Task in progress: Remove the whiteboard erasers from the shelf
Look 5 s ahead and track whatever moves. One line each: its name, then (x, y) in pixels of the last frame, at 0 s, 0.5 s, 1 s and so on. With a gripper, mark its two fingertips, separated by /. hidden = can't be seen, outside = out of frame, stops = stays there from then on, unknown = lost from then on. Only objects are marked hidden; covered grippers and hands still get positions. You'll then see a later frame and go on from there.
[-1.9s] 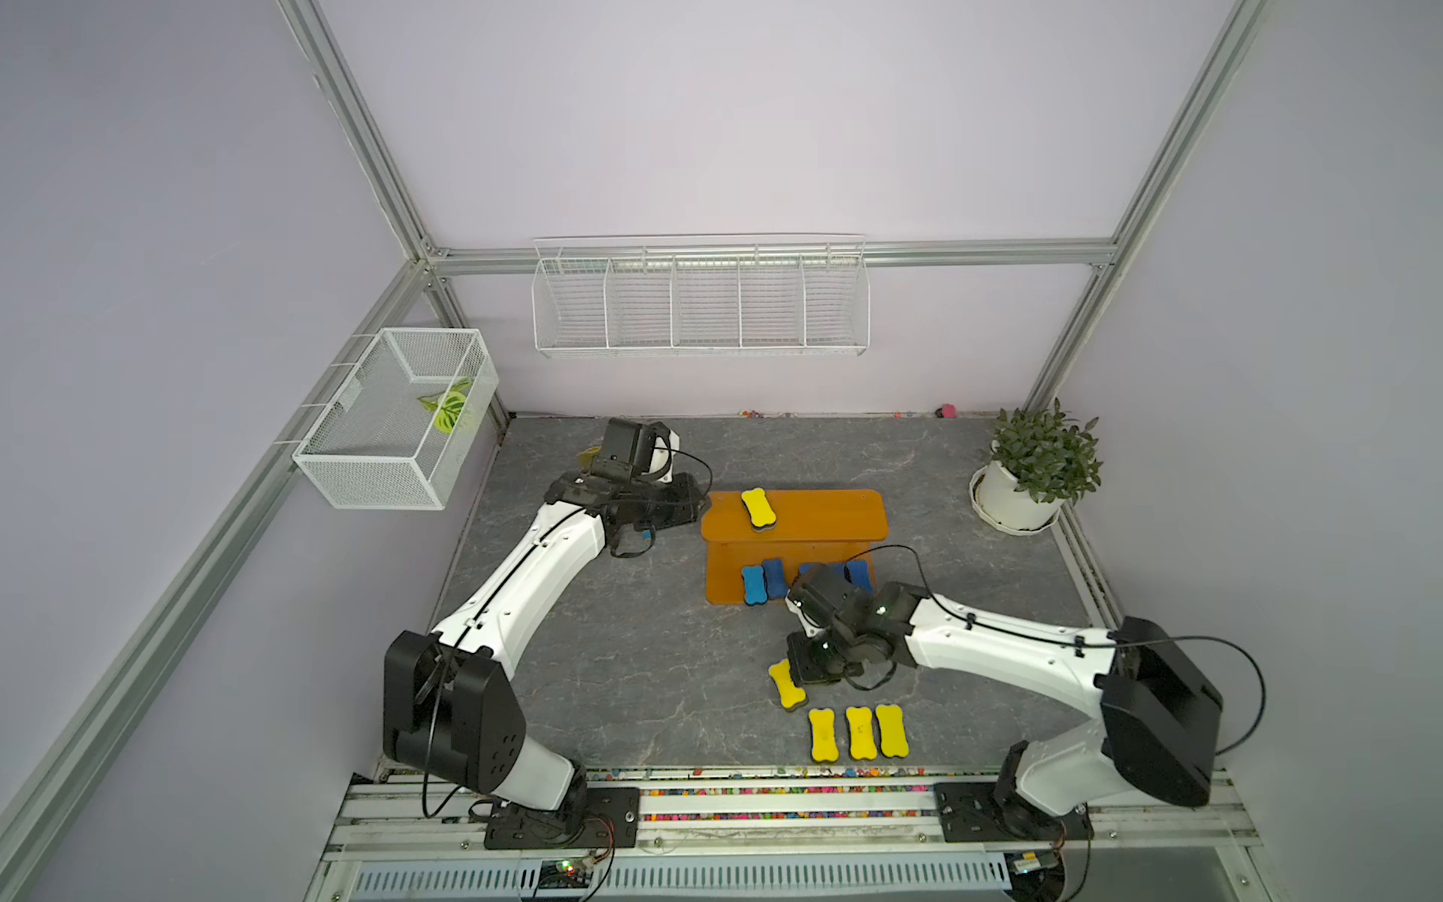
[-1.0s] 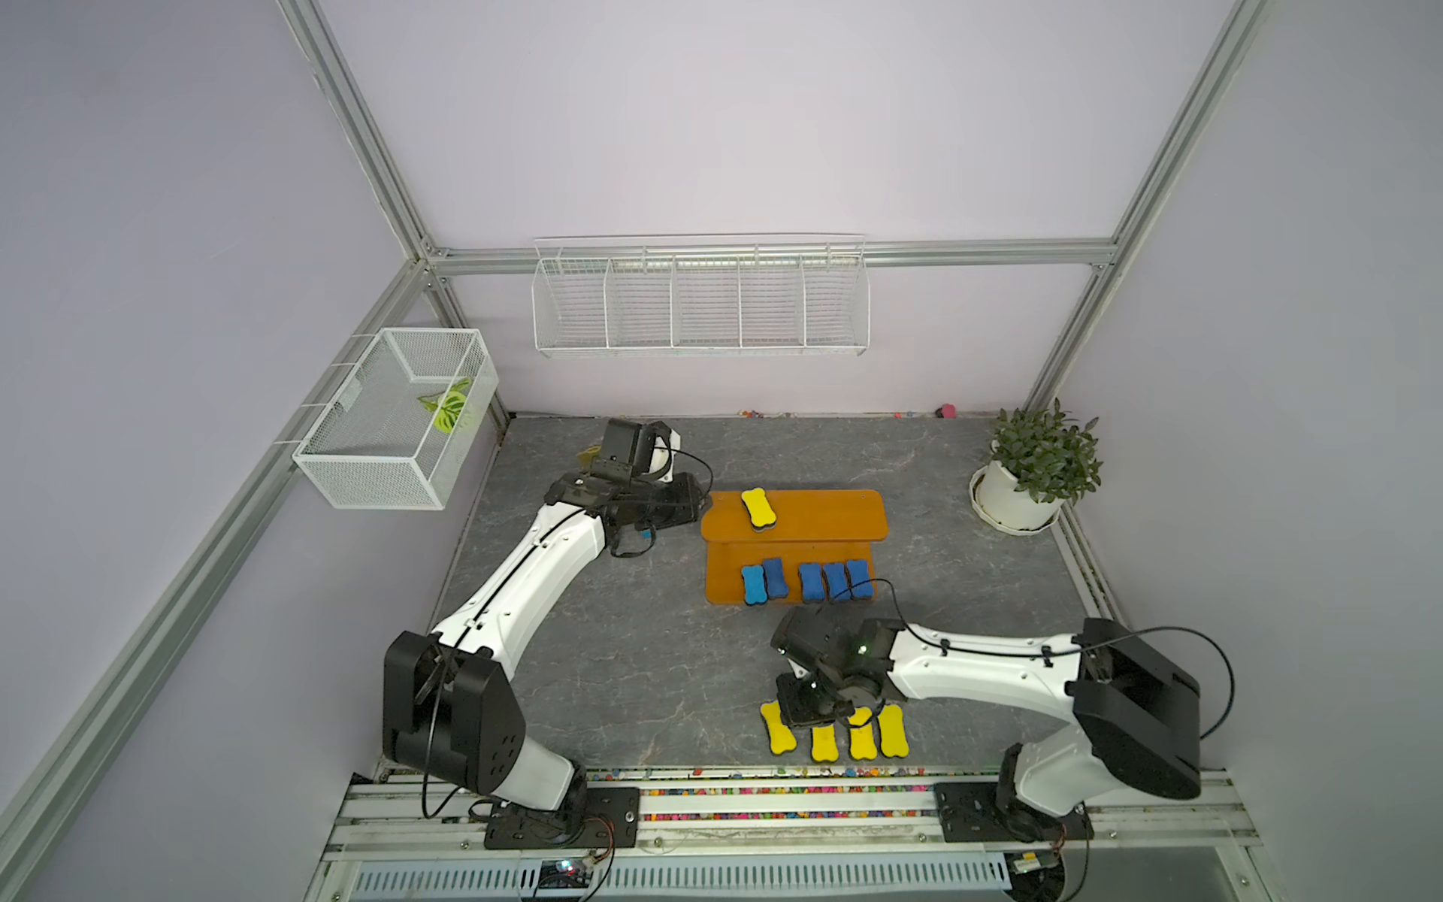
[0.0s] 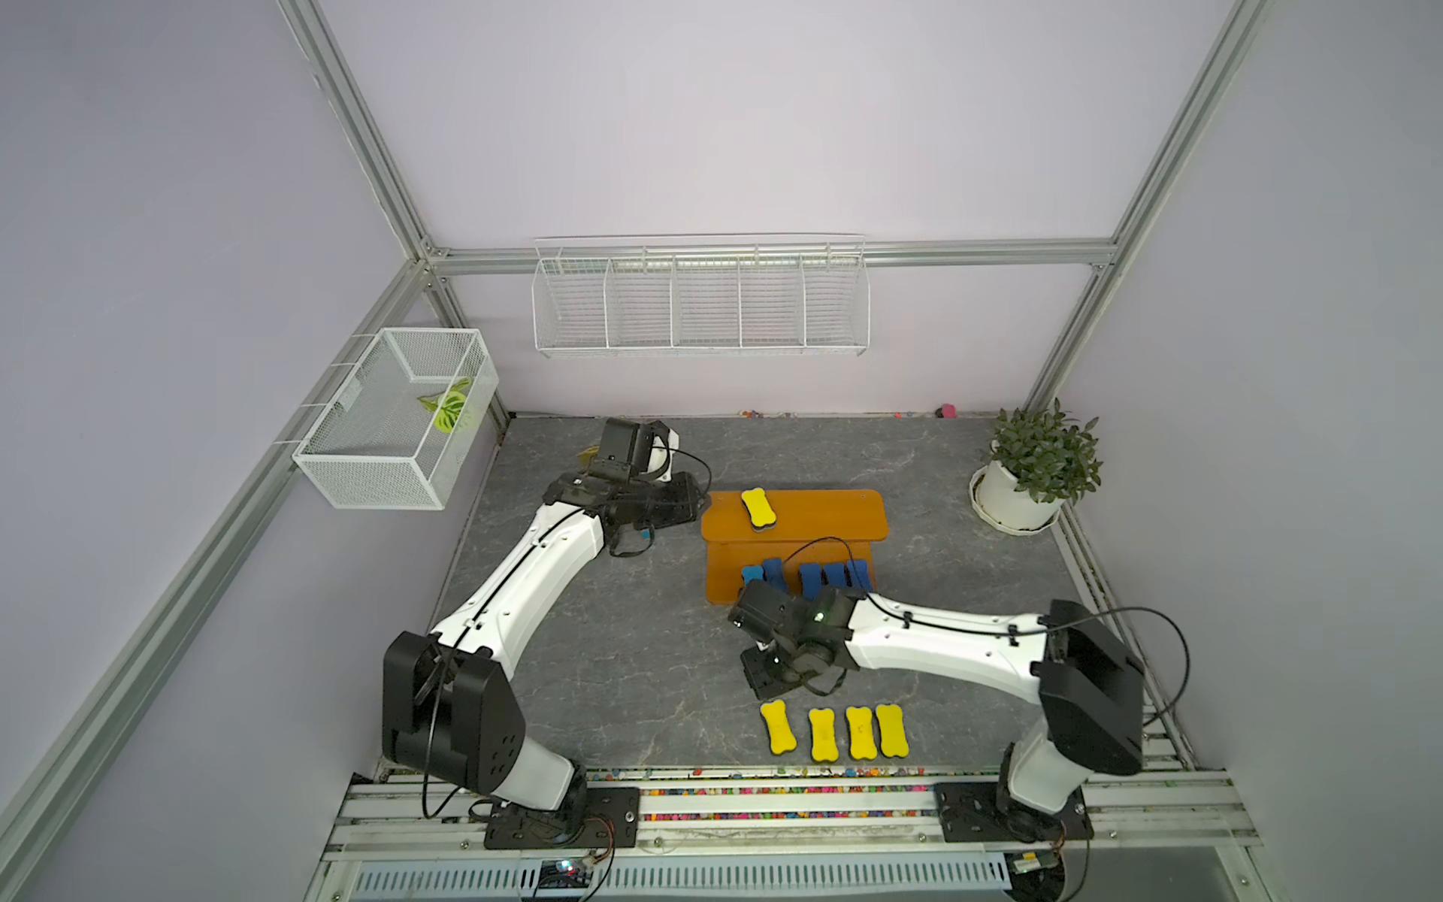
right gripper: (762, 697)/(751, 681) (767, 702)/(756, 689) (773, 708)/(762, 697) (777, 712)/(766, 701) (781, 714)/(770, 703) (784, 641)/(773, 626) (786, 554)/(775, 541) (779, 507)/(768, 495) (770, 502)/(759, 492) stops

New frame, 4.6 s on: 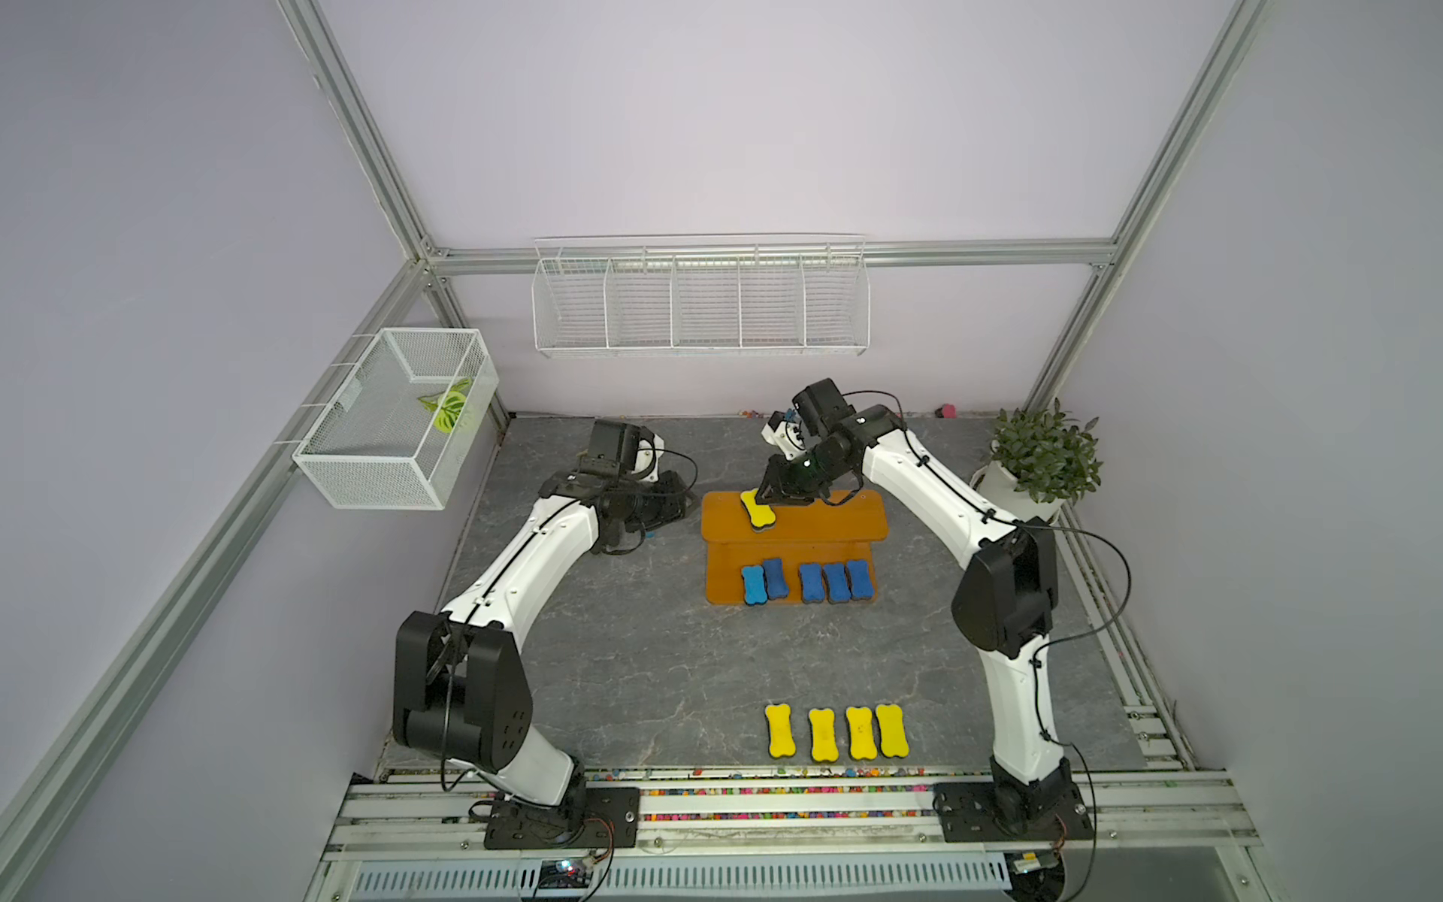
yellow bone-shaped eraser: (758, 507) (757, 515) (755, 522) (732, 599) (724, 667) (728, 701) (730, 715) (730, 717) (733, 718) (738, 718) (747, 715)
left gripper: (690, 507)/(690, 492) (687, 509)/(687, 494) (684, 511)/(684, 496) (681, 515)/(681, 500) (679, 516)/(679, 501) (679, 516)/(679, 501) (679, 516)/(679, 501) (676, 516)/(676, 501) (661, 519)/(661, 503) (649, 521)/(649, 505) (649, 521)/(649, 505)
right gripper: (767, 505)/(755, 496) (768, 513)/(757, 503) (769, 522)/(759, 510) (745, 599)/(736, 586) (736, 663)/(727, 651) (740, 695)/(731, 685) (742, 711)/(731, 701) (742, 722)/(730, 710) (729, 731)/(717, 721) (724, 733)/(713, 724) (743, 714)/(730, 709)

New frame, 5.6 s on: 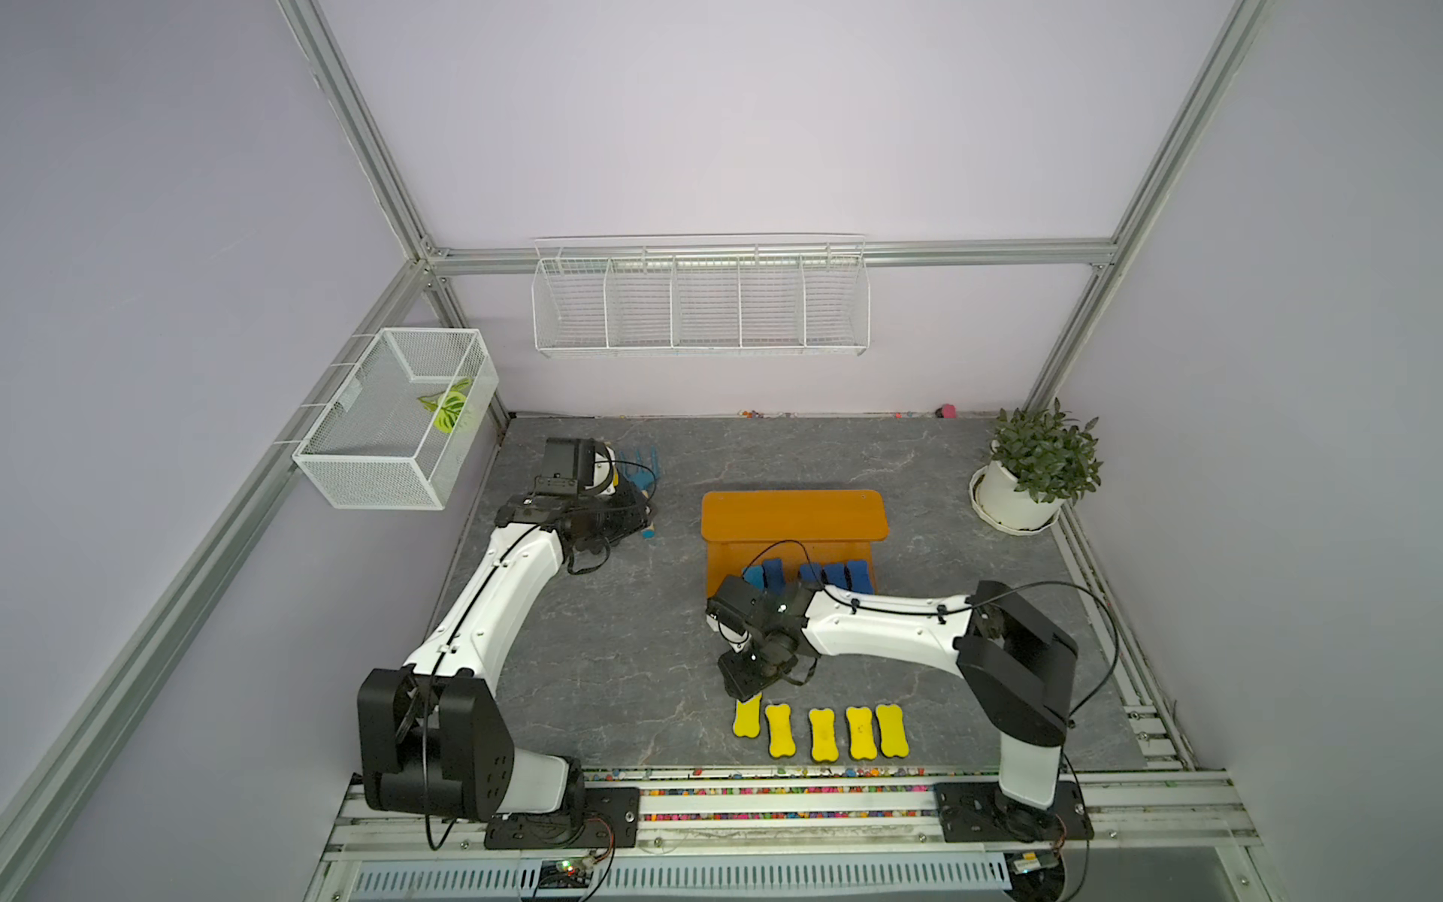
orange two-tier shelf: (791, 543) (791, 543) (791, 543) (791, 543) (791, 543) (791, 543) (791, 543) (791, 543) (785, 541) (770, 536) (760, 532)
blue eraser: (812, 582) (812, 582) (812, 582) (812, 582) (812, 582) hidden (812, 582) (812, 582) (807, 579) (794, 571) (787, 559)
blue eraser: (837, 582) (837, 582) (837, 582) (837, 582) (837, 582) hidden (837, 582) (837, 582) (831, 578) (819, 568) (807, 552)
blue eraser: (859, 580) (859, 580) (859, 580) (859, 580) (859, 580) (859, 580) (859, 580) (859, 580) (854, 575) (840, 562) (827, 543)
left gripper: (652, 521)/(652, 505) (654, 519)/(654, 503) (654, 519)/(654, 503) (655, 519)/(655, 503) (657, 519)/(657, 503) (666, 513)/(666, 497) (686, 502)/(687, 486) (701, 514)/(708, 499) (705, 518)/(715, 505) (693, 523)/(699, 510) (685, 534)/(688, 523)
right gripper: (746, 701)/(733, 695) (749, 708)/(735, 701) (747, 711)/(732, 706) (744, 717)/(728, 711) (735, 705)/(719, 696) (759, 638)/(745, 622) (845, 536)/(836, 512) (873, 520)/(865, 502) (858, 522)/(850, 509) (840, 508)/(832, 497) (818, 485)/(814, 474)

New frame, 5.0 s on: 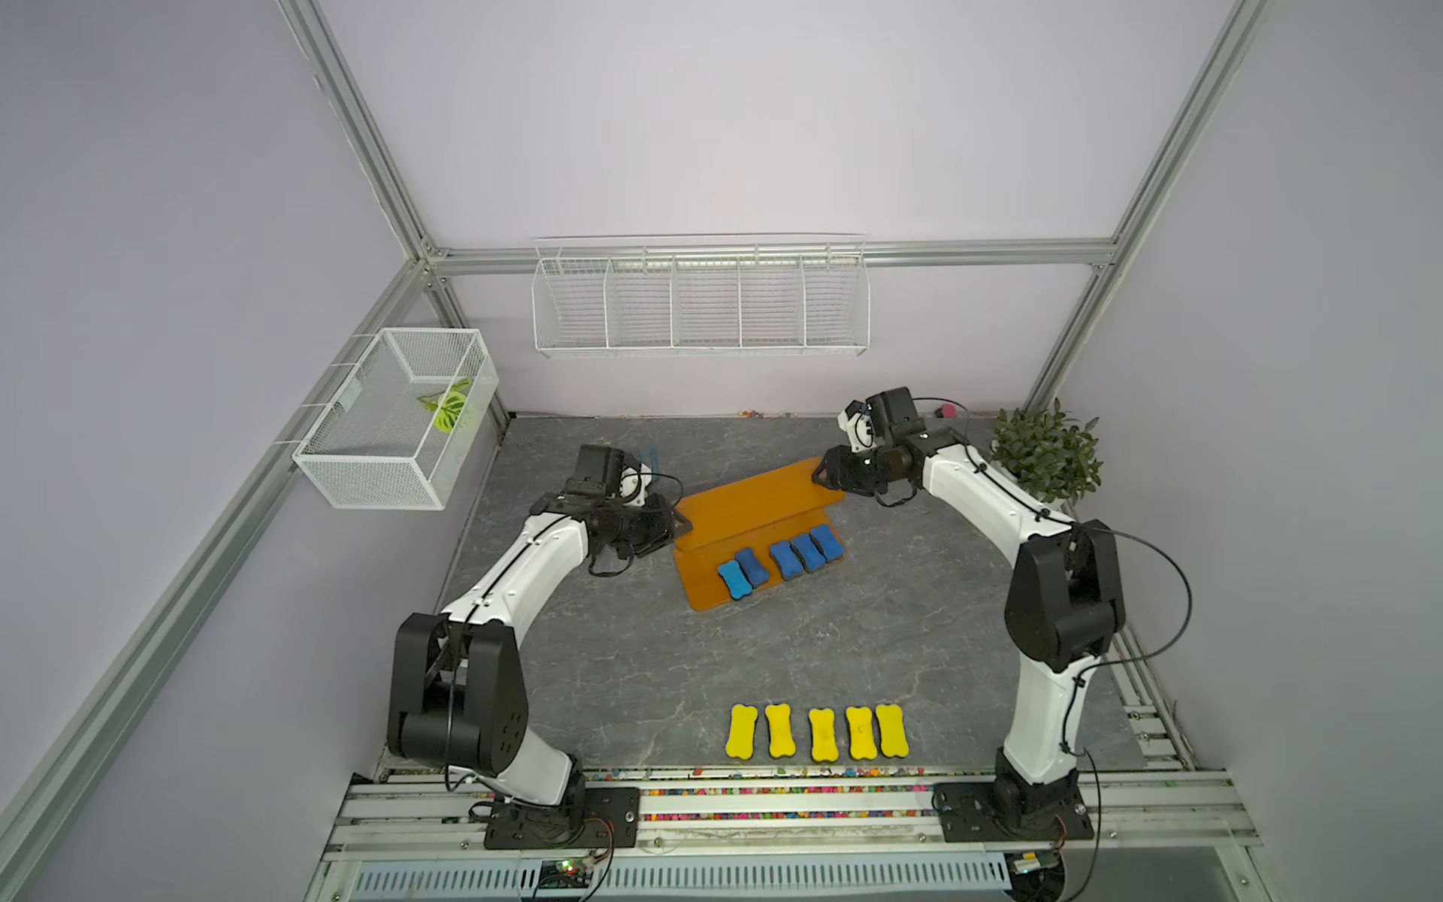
blue eraser: (827, 543) (823, 539) (823, 539) (823, 539) (822, 539) (821, 538) (821, 537) (845, 557) (868, 647) (878, 663) (882, 665)
right gripper: (818, 485)/(814, 474) (827, 478)/(821, 467) (863, 523)/(855, 510) (843, 533)/(836, 519) (836, 543)/(829, 529) (834, 548)/(827, 535) (834, 548)/(827, 537) (859, 573)/(855, 559) (879, 661)/(879, 645) stops

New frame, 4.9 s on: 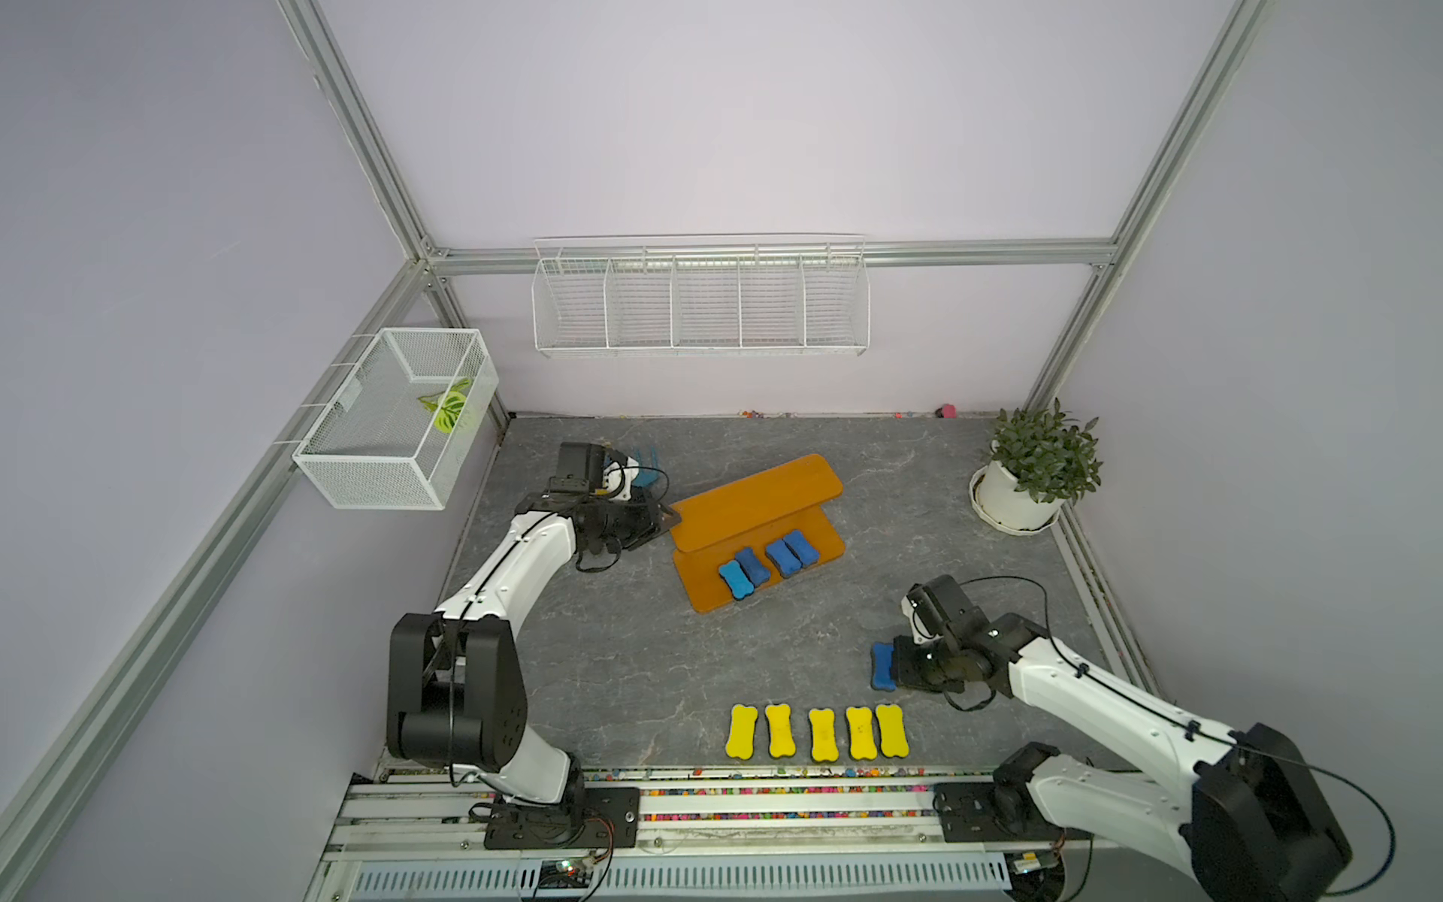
blue eraser: (800, 548) (802, 548) (803, 548) (802, 548) (801, 548) (800, 546) (803, 546) (812, 555) (827, 600) (848, 649) (853, 661)
right gripper: (893, 674)/(893, 658) (867, 624)/(861, 607) (839, 577)/(830, 559) (825, 559)/(817, 542) (821, 559)/(814, 544) (818, 559)/(812, 546) (821, 559)/(814, 546) (827, 566)/(823, 552) (845, 611)/(841, 595) (863, 665)/(859, 649) (869, 678)/(865, 663)

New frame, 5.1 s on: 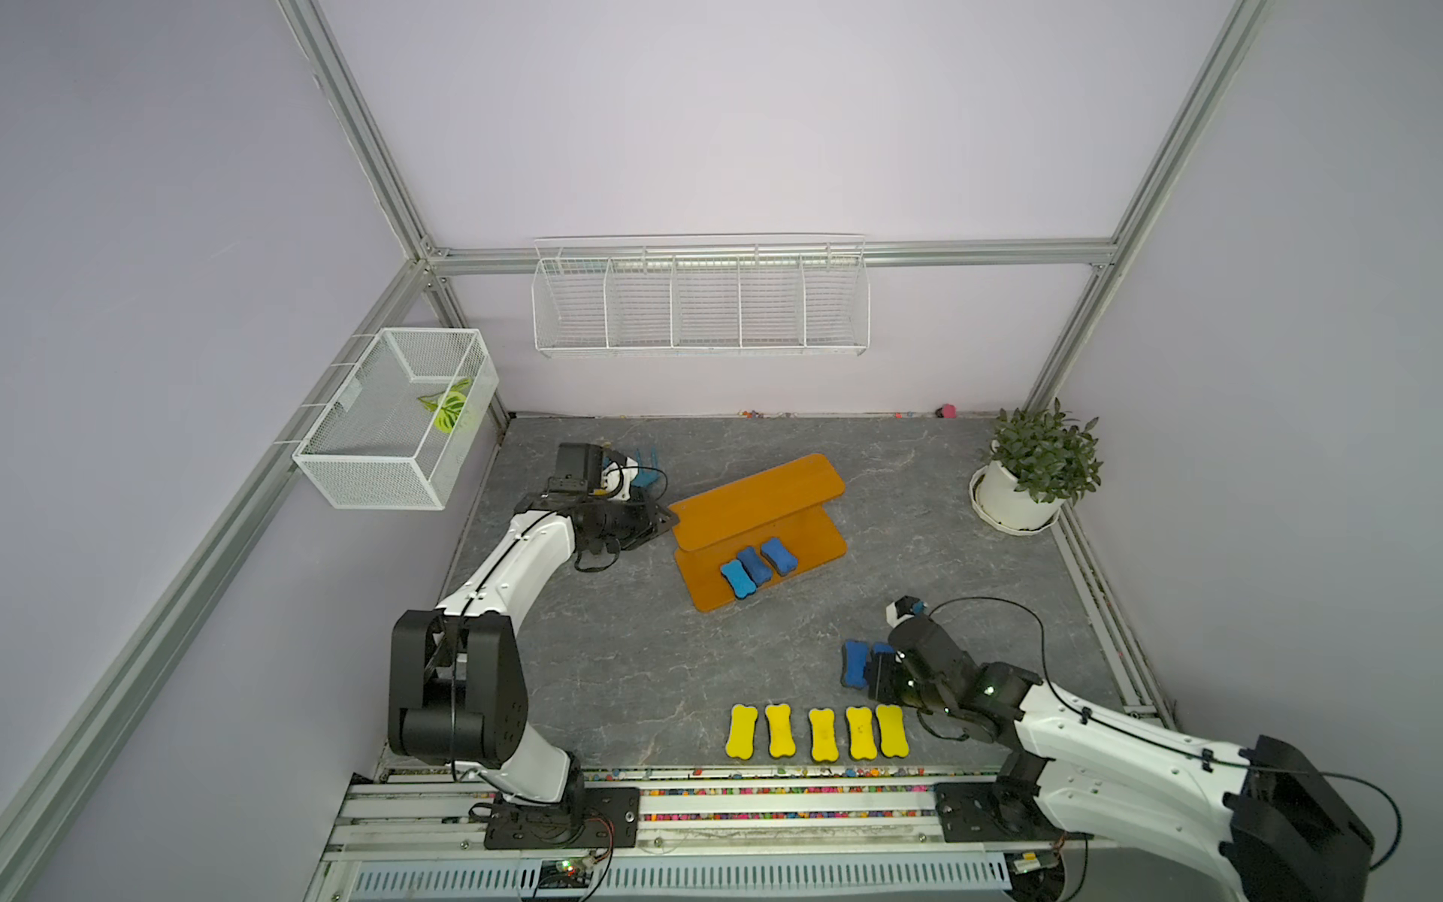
right gripper: (870, 681)/(866, 665) (852, 656)/(843, 638) (866, 638)/(859, 618) (875, 665)/(870, 647) (873, 667)/(866, 652) (868, 656)/(861, 638) (817, 593)/(808, 575) (802, 571)/(793, 554) stops

